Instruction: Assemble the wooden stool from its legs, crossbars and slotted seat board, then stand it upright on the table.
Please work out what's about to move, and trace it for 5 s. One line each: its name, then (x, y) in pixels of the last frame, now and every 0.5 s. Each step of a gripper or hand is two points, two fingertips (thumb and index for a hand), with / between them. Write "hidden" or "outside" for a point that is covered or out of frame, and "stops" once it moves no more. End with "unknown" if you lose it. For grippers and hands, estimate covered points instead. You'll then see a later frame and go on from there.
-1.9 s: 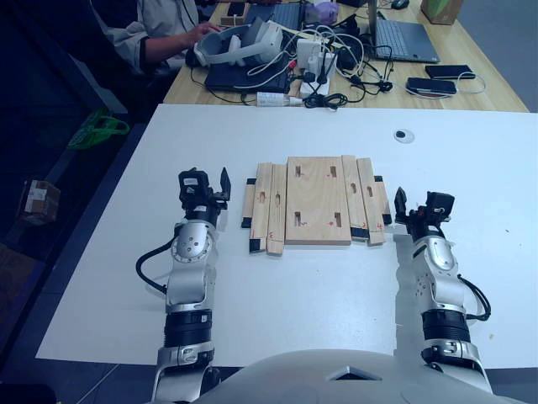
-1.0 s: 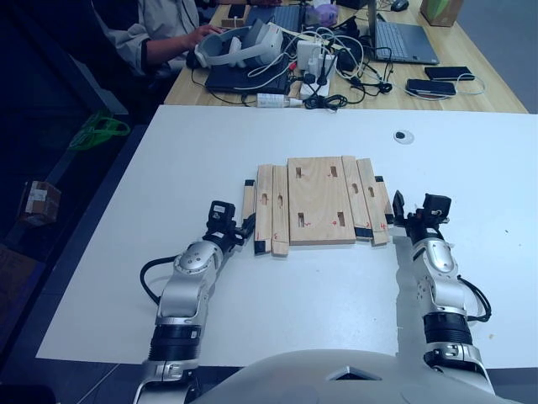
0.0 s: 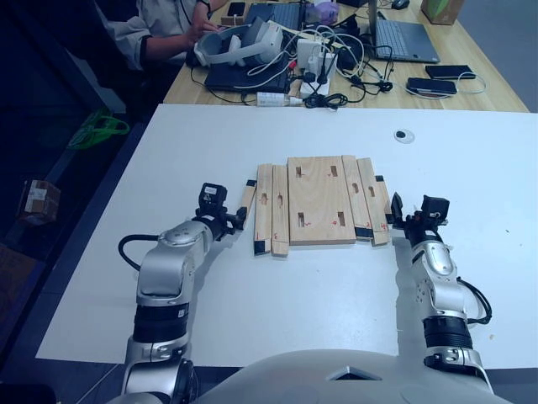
short wooden crossbar with black ends: (245, 205) (245, 205) (233, 203) (238, 125) (290, 122) (321, 135) (331, 136) (329, 143) (325, 147) (321, 151) (317, 154)
left gripper: (233, 211)/(245, 207) (237, 219)/(251, 221) (223, 219)/(233, 220) (227, 147)/(236, 150) (278, 139)/(286, 143) (305, 149)/(312, 153) (310, 149)/(317, 153) (311, 146)/(319, 150) (312, 128)/(323, 133) (314, 109)/(327, 116) (315, 96)/(331, 104)
right gripper: (396, 192)/(427, 197) (396, 192)/(427, 197) (396, 191)/(427, 196) (395, 148)/(430, 140) (345, 144)/(364, 116) (314, 149)/(318, 112) (310, 152)/(309, 138) (313, 148)/(311, 139) (311, 147)/(311, 138) (308, 146)/(312, 138) (306, 146)/(312, 137)
human hand on the left: (208, 28)/(219, 28) (208, 23)/(213, 28) (208, 23)/(210, 27) (203, 21)/(205, 26) outside outside outside outside outside outside outside
human hand on the right: (199, 19)/(200, 26) (197, 19)/(199, 28) (198, 19)/(200, 27) (194, 20)/(195, 28) (191, 26)/(192, 36) stops

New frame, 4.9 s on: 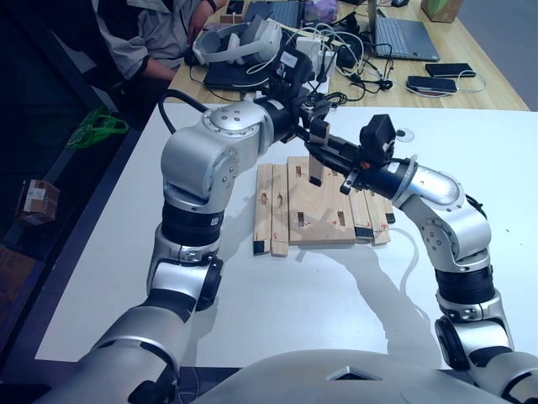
short wooden crossbar with black ends: (317, 154) (316, 153) (315, 152) (355, 141) (395, 146) (394, 166) (389, 172) (387, 172) (389, 174) (388, 178) (387, 181)
left gripper: (314, 94)/(330, 103) (318, 102)/(334, 108) (322, 109)/(338, 112) (269, 74)/(291, 74) (214, 72)/(242, 71) (212, 96)/(241, 95) (214, 97)/(242, 95) (215, 94)/(243, 92) (217, 93)/(245, 91) (219, 118)/(247, 117) (222, 134)/(250, 133)
right gripper: (306, 146)/(312, 137) (306, 146)/(312, 138) (306, 147)/(313, 139) (350, 135)/(358, 129) (396, 138)/(406, 134) (396, 157)/(405, 153) (393, 161)/(402, 157) (390, 162)/(399, 158) (390, 163)/(399, 159) (388, 174)/(394, 166) (386, 180)/(390, 170)
human hand on the left: outside outside outside outside (205, 14)/(208, 20) (208, 9)/(213, 16) (213, 10)/(220, 19) (211, 7)/(217, 16) (212, 9)/(220, 18) (214, 11)/(221, 21) (209, 12)/(215, 21)
human hand on the right: (190, 29)/(191, 39) (192, 23)/(193, 33) (194, 18)/(195, 27) (196, 17)/(198, 25) (196, 16)/(198, 24) (200, 11)/(201, 20) (204, 9)/(206, 18) (203, 9)/(204, 18) (204, 9)/(205, 18) (204, 10)/(206, 19) (200, 12)/(198, 19)

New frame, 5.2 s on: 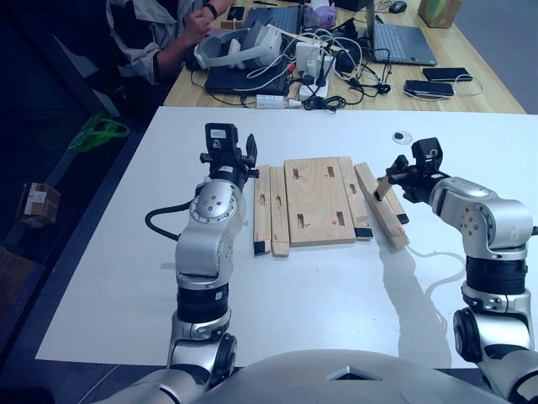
short wooden crossbar with black ends: (388, 181) (375, 179) (374, 178) (374, 177) (375, 178) (374, 178) (374, 179) (382, 178) (377, 178) (382, 178) (364, 183)
wooden leg marked 4: (382, 205) (370, 205) stops
left gripper: (223, 134)/(251, 133) (223, 130)/(251, 129) (223, 129)/(251, 127) (223, 117)/(251, 115) (224, 112)/(252, 111) (227, 109)/(256, 108) (231, 106)/(260, 105) (234, 104)/(262, 103) (230, 102)/(258, 101) (231, 98)/(261, 96) (225, 96)/(255, 94)
right gripper: (387, 179)/(390, 169) (375, 177)/(379, 167) (378, 102)/(409, 96) (375, 101)/(400, 100) (394, 18)/(421, 21) (388, 31)/(414, 34) (382, 45)/(407, 48) (376, 38)/(402, 39) (354, 114)/(376, 113) (373, 35)/(397, 39) (353, 121)/(375, 119)

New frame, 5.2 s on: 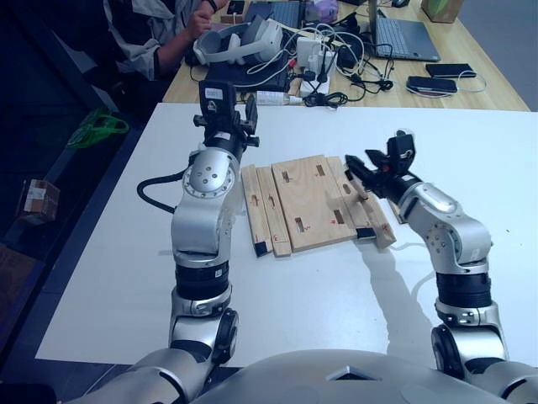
short wooden crossbar with black ends: (357, 185) (367, 180) (373, 183) (343, 201) (343, 197) (351, 199) (342, 193) (330, 186) (321, 189) (312, 193) (298, 185)
wooden leg marked 4: (371, 204) (372, 203) (372, 204) (372, 202) (374, 201) (382, 197) (363, 169) (340, 142) (330, 145) (320, 148) (307, 143)
left gripper: (222, 95)/(252, 93) (221, 95)/(251, 93) (218, 93)/(247, 92) (217, 94)/(247, 92) (222, 96)/(251, 95) (224, 96)/(254, 95) (248, 82)/(275, 84) (271, 71)/(296, 77) (271, 88)/(295, 93) (271, 104)/(294, 110) (271, 87)/(295, 92)
right gripper: (346, 156)/(367, 151) (357, 145)/(376, 141) (417, 109)/(427, 110) (342, 157)/(353, 151) (355, 162)/(367, 156) (358, 171)/(370, 163) (332, 147)/(345, 135) (304, 124)/(319, 106) (301, 128)/(316, 111) (298, 132)/(313, 115) (295, 132)/(310, 114)
human hand on the left: (207, 13)/(212, 21) (208, 14)/(213, 23) (208, 15)/(212, 25) (207, 15)/(211, 24) (209, 16)/(217, 23) (211, 17)/(221, 23) (212, 15)/(222, 22) stops

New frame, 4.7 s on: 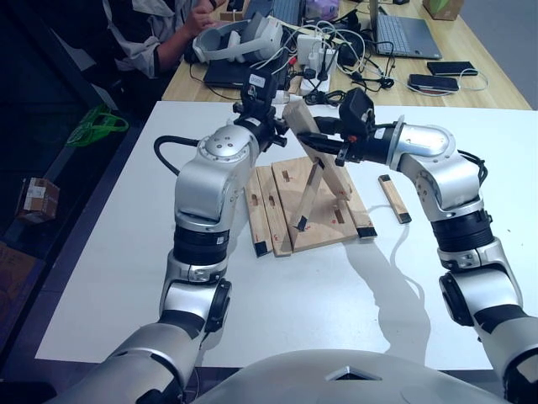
short wooden crossbar with black ends: (309, 194) (291, 178) (269, 158) (325, 145) (337, 175) (350, 180) (363, 168) (370, 167) (366, 178) (359, 180) (350, 182)
slotted wooden seat board: (312, 203) (312, 203) (312, 203) (312, 203) (313, 203) (315, 202) (319, 201) (320, 200) (320, 200) (315, 197) (305, 190)
wooden leg marked 4: (318, 150) (300, 138) (290, 120) (363, 123) (377, 165) (390, 172) (401, 156) (406, 153) (402, 161) (394, 161) (384, 163)
left gripper: (271, 106)/(294, 112) (271, 74)/(296, 78) (293, 49)/(320, 51) (197, 40)/(227, 39) (187, 104)/(217, 101) (183, 126)/(213, 124) (182, 122)/(213, 120) (183, 117)/(214, 114) (183, 117)/(214, 114) (182, 114)/(213, 111) (184, 111)/(214, 108)
right gripper: (297, 136)/(312, 119) (293, 130)/(309, 111) (290, 113)/(306, 98) (368, 103)/(382, 95) (388, 147)/(400, 142) (403, 153)/(414, 149) (415, 134)/(426, 130) (419, 130)/(430, 127) (414, 140)/(425, 137) (404, 143)/(416, 139) (396, 152)/(408, 147)
human hand on the left: (209, 12)/(215, 20) (222, 11)/(232, 20) (219, 11)/(230, 20) (208, 9)/(213, 17) (208, 13)/(214, 22) stops

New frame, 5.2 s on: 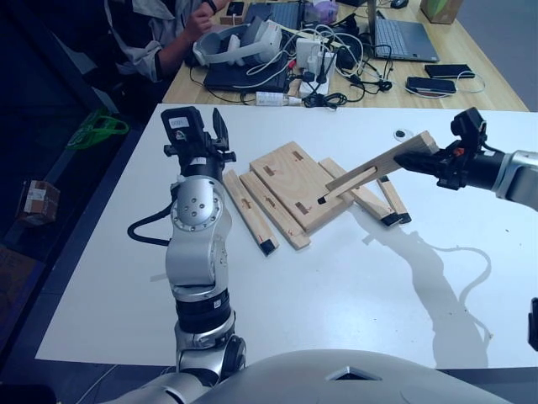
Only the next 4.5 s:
short wooden crossbar with black ends: (347, 185) (346, 171) (354, 166) (355, 169) (347, 168) (339, 169) (331, 170) (313, 165) (293, 158) (273, 151)
short wooden crossbar with black ends: (394, 199) (396, 199) (399, 198) (402, 196) stops
wooden leg marked 1 with black tip: (250, 212) (250, 212) (250, 212) (249, 212) (246, 216) (243, 221) (239, 227) stops
wooden leg marked 3: (275, 210) (275, 210) (275, 210) (274, 210) (272, 212) (269, 216) (266, 219) stops
slotted wooden seat board: (301, 187) (305, 181) (314, 176) (314, 178) (306, 179) (297, 182) (288, 185) (284, 185) (281, 186) (278, 186)
wooden leg marked 2 with black tip: (359, 192) (363, 187) (368, 182) (370, 180) stops
wooden leg marked 4: (381, 166) (377, 148) (384, 142) (384, 139) (374, 135) (363, 135) (353, 135) (338, 130) (322, 125) (306, 120)
left gripper: (185, 110)/(215, 107) (186, 113)/(217, 109) (184, 113)/(213, 108) (178, 109)/(207, 103) (189, 112)/(217, 109) (214, 122)/(237, 125) (238, 133)/(257, 140) (254, 123)/(273, 133) (268, 109)/(287, 119) (282, 94)/(301, 106)
right gripper: (393, 158)/(406, 153) (386, 136)/(398, 130) (393, 131)/(403, 124) (392, 130)/(399, 122) (379, 127)/(386, 117) (369, 126)/(376, 116) (358, 125)/(365, 115) (341, 116)/(350, 107) (323, 105)/(333, 97) (304, 93)/(316, 88)

